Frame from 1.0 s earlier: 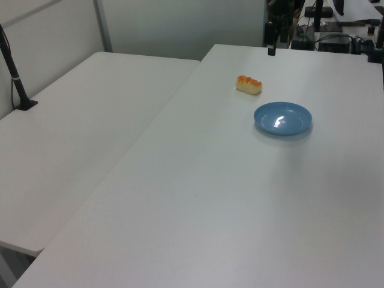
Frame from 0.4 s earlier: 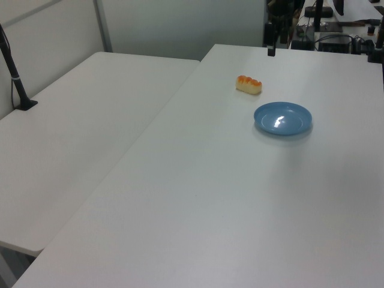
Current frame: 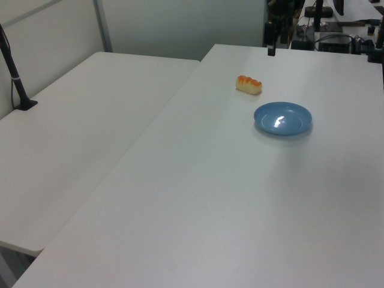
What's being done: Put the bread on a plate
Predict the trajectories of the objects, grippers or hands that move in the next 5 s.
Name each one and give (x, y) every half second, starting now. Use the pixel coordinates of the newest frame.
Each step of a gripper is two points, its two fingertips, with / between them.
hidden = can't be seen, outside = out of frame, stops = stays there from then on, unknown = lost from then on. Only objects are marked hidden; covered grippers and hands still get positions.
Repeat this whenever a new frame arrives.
gripper: (283, 44)/(272, 56) (283, 44)/(272, 56) (283, 45)/(272, 57) (282, 46)/(272, 58) (282, 46)/(271, 58) (275, 45)/(261, 55) (272, 54)/(256, 62) (264, 64)/(247, 72) (256, 78)/(240, 85) (251, 85)/(240, 90) (247, 84)/(241, 87)

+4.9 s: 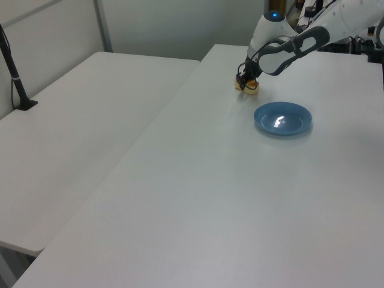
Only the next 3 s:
bread roll: (247, 85) (240, 73) (257, 93) (271, 109) (276, 117) stops
gripper: (248, 86)/(242, 89) (241, 74)/(235, 78) (252, 92)/(246, 97) (272, 112)/(267, 117) (276, 109)/(266, 120) (282, 89)/(270, 101) (287, 52)/(275, 64)

